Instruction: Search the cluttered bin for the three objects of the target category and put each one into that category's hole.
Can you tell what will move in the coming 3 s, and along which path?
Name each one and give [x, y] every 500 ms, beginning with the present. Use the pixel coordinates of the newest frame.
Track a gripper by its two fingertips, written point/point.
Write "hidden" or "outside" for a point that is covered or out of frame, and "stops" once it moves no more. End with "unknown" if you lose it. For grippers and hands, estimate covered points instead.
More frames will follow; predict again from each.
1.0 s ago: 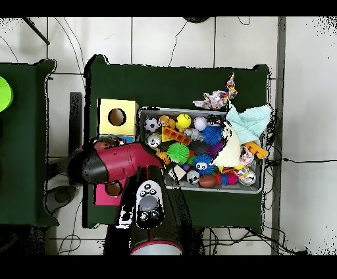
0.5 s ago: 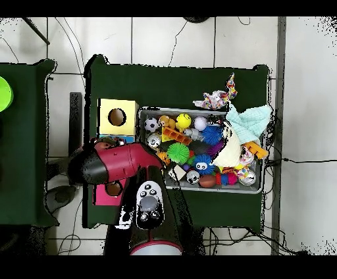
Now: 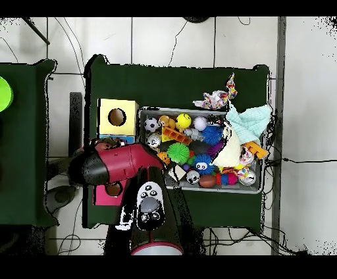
gripper: [117, 137]/[120, 137] [119, 141]/[122, 142] [116, 148]/[126, 148] [116, 149]/[127, 149] [117, 148]/[128, 148] [122, 146]/[134, 147] [124, 145]/[135, 146]

